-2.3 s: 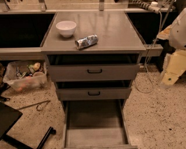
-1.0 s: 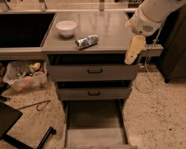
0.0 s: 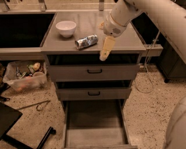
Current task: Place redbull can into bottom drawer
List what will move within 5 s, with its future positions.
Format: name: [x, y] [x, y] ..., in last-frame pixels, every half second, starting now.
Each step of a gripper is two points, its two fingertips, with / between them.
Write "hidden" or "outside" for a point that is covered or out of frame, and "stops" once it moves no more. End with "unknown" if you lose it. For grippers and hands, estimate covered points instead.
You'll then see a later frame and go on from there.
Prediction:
robot gripper with yellow fingers: [102, 59]/[97, 28] [101, 58]/[95, 28] [99, 56]/[92, 26] [96, 51]/[88, 22] [94, 48]/[85, 20] [92, 49]/[83, 22] [91, 49]/[81, 24] [90, 50]/[81, 25] [89, 51]/[80, 26] [87, 51]/[80, 30] [85, 49]/[81, 36]

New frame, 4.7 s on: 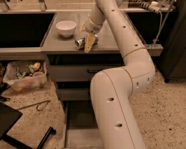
silver Red Bull can: [87, 42] [86, 41] [86, 38] [85, 25] [87, 16] [92, 21] [96, 25] [98, 50] [95, 67] [92, 80] [88, 92]
robot gripper with yellow fingers: [86, 51]/[80, 31] [84, 48]/[81, 35] [83, 43]/[81, 32] [80, 31]/[78, 19] [80, 22]/[79, 9] [83, 26]/[83, 12] [87, 30]/[87, 15] [88, 56]/[91, 41] [87, 72]/[90, 58] [83, 85]/[87, 71] [80, 97]/[84, 84]

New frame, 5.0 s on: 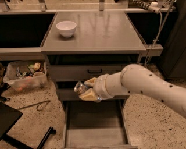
silver Red Bull can: [88, 92] [87, 103] [87, 113] [86, 120] [84, 119] [83, 118] [85, 119] [88, 115] [90, 115] [91, 116] [91, 116]
robot gripper with yellow fingers: [80, 97]/[84, 84] [80, 107]/[83, 95] [80, 117]/[83, 106] [79, 124]/[83, 113] [78, 123]/[82, 112] [79, 121]/[82, 112] [81, 122]/[84, 113] [83, 117]/[86, 110] [84, 117]/[87, 110] [86, 117]/[89, 111] [86, 118]/[89, 111]

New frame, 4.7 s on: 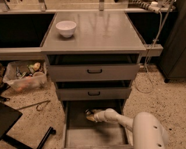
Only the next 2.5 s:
robot gripper with yellow fingers: [87, 117]/[90, 111] [86, 118]/[89, 111] [86, 118]/[89, 111] [86, 118]/[89, 111] [86, 118]/[89, 111] [84, 123]/[94, 108]

